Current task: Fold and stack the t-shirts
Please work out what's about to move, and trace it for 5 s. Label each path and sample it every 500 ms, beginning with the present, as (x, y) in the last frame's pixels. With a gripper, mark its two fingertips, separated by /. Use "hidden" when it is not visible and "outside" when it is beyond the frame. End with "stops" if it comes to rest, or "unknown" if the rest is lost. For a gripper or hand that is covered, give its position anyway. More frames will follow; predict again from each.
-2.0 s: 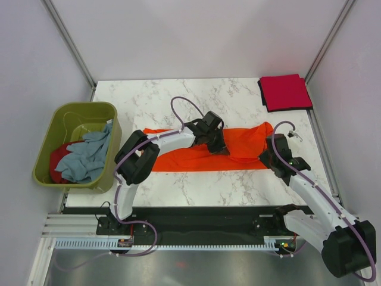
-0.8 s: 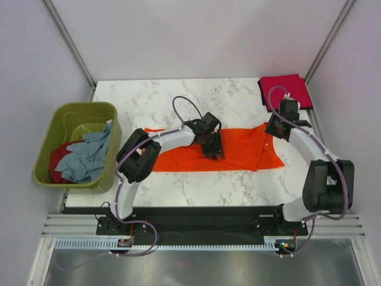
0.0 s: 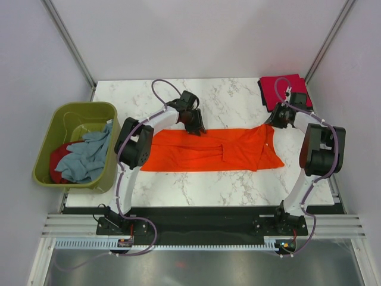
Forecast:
robot's left gripper: (201, 135)/(206, 133) (200, 134)/(205, 133) (200, 134)/(205, 133) (200, 134)/(205, 133) (200, 132)/(205, 131) (194, 124)/(200, 122) (175, 138)/(178, 137) (161, 155)/(161, 155) (154, 163)/(156, 163) (168, 132)/(170, 132) (162, 146)/(163, 146)
robot's right gripper: (266, 123)/(269, 124) (268, 123)/(269, 124) (267, 120)/(271, 122) (266, 125)/(267, 125) (270, 127)/(270, 127) (272, 119)/(273, 120) (278, 132)/(279, 133) (279, 154)/(280, 155) (283, 153)/(283, 153) (283, 137)/(286, 140) (263, 139)/(267, 143)

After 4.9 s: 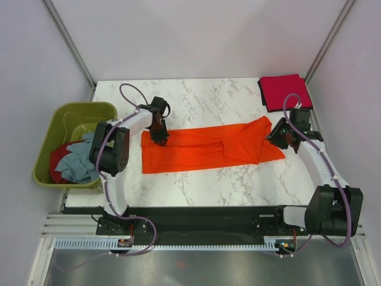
orange t-shirt: (211, 147) (197, 155) (194, 154) (193, 145) (195, 140) (201, 142) (204, 144) stops
robot's left gripper: (163, 146)/(164, 145) (146, 163)/(150, 162) (145, 137)/(151, 135) (160, 146)/(165, 145) (180, 174)/(184, 174) (202, 188)/(205, 188) (200, 173)/(206, 173) (164, 168)/(172, 166) (164, 175)/(170, 173) (165, 174)/(171, 173) (171, 183)/(179, 182)
robot's right gripper: (265, 138)/(269, 141) (246, 146)/(250, 148) (246, 137)/(250, 138) (230, 103)/(234, 104) (225, 97)/(231, 98) (241, 97)/(249, 100) (232, 154)/(239, 157) (210, 189)/(218, 191) (210, 196)/(217, 198) (210, 198)/(215, 200) (219, 199)/(219, 199)

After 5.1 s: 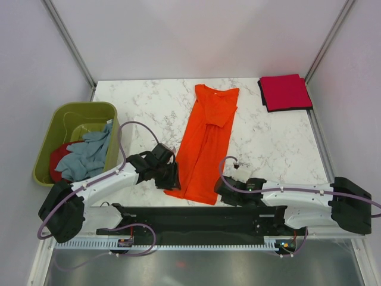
orange t-shirt: (206, 144) (206, 144) (206, 144) (208, 144) (209, 146) (209, 147) (210, 137) (210, 127) (210, 122) (210, 119) (210, 119)
robot's left gripper: (172, 188)/(180, 188) (168, 187)/(176, 186) (165, 186)/(173, 185) (168, 190)/(175, 189) (176, 197)/(176, 197) (181, 203)/(181, 203) (191, 167)/(191, 167) (197, 121)/(197, 121) (190, 115)/(190, 115) (184, 116)/(192, 113) (181, 143)/(189, 141)
robot's right gripper: (224, 198)/(224, 198) (219, 199)/(223, 201) (214, 201)/(214, 201) (222, 200)/(222, 200) (226, 201)/(226, 201) (231, 200)/(231, 200) (229, 170)/(229, 170) (228, 128)/(228, 128) (230, 120)/(230, 120) (232, 116)/(237, 117) (231, 141)/(237, 142)

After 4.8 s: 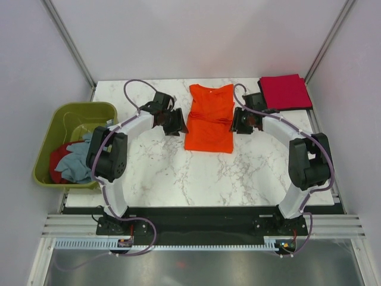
orange t-shirt: (210, 119) (210, 119) (210, 133) (214, 145) (214, 145) (214, 145) (214, 145) (213, 145) (213, 146) stops
robot's left gripper: (180, 135)/(188, 132) (186, 145)/(188, 144) (188, 163)/(188, 163) (182, 168)/(187, 167) (196, 150)/(200, 149) (187, 134)/(191, 133) (184, 173)/(193, 172) (185, 187)/(194, 184) (193, 184)/(193, 184) (190, 183)/(190, 183) (188, 186)/(188, 186)
robot's right gripper: (231, 131)/(237, 132) (230, 148)/(234, 149) (236, 162)/(236, 162) (243, 171)/(244, 171) (234, 151)/(234, 151) (230, 131)/(232, 132) (237, 163)/(246, 166) (238, 179)/(246, 183) (242, 181)/(242, 181) (242, 181)/(242, 181) (236, 185)/(240, 187)

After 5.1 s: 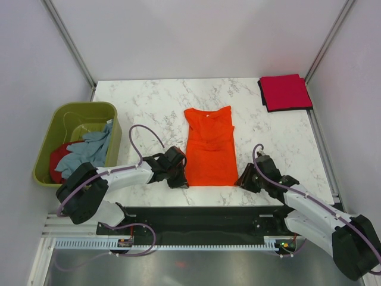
orange t-shirt: (211, 148) (211, 148) (211, 147) (212, 141) (210, 130) (207, 120) stops
robot's left gripper: (188, 186)/(188, 186) (188, 186)/(188, 186) (189, 184)/(189, 184) (195, 159)/(195, 159) (192, 112)/(192, 112) (193, 95)/(198, 92) (188, 106)/(192, 105) (194, 121)/(199, 120) (191, 125)/(197, 124) (193, 117)/(200, 116) (191, 122)/(197, 120)
robot's right gripper: (235, 184)/(240, 186) (236, 184)/(236, 184) (239, 180)/(239, 180) (241, 158)/(241, 158) (233, 114)/(233, 114) (230, 102)/(230, 102) (229, 108)/(236, 111) (230, 115)/(235, 117) (231, 115)/(233, 116) (221, 118)/(224, 119) (223, 138)/(225, 139)

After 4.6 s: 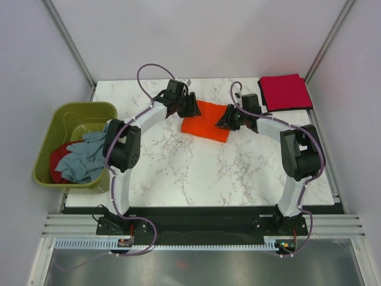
orange t-shirt: (207, 120) (208, 121) (208, 121) (207, 121) (207, 121) (211, 120) (226, 113) (250, 101) (267, 92) (278, 87) (280, 88)
robot's left gripper: (194, 116)/(200, 115) (192, 116)/(198, 114) (190, 116)/(196, 115) (187, 131)/(193, 130) (179, 117)/(187, 116) (175, 134)/(182, 134) (175, 137)/(182, 137) (175, 138)/(182, 138) (176, 139)/(183, 139) (177, 140)/(184, 140) (174, 130)/(181, 131)
robot's right gripper: (217, 125)/(220, 126) (223, 137)/(227, 138) (226, 118)/(234, 121) (227, 120)/(235, 123) (225, 115)/(234, 118) (230, 113)/(230, 113) (244, 98)/(244, 98) (261, 86)/(261, 86) (283, 67)/(283, 67) (294, 74)/(305, 71) (249, 61)/(270, 58)

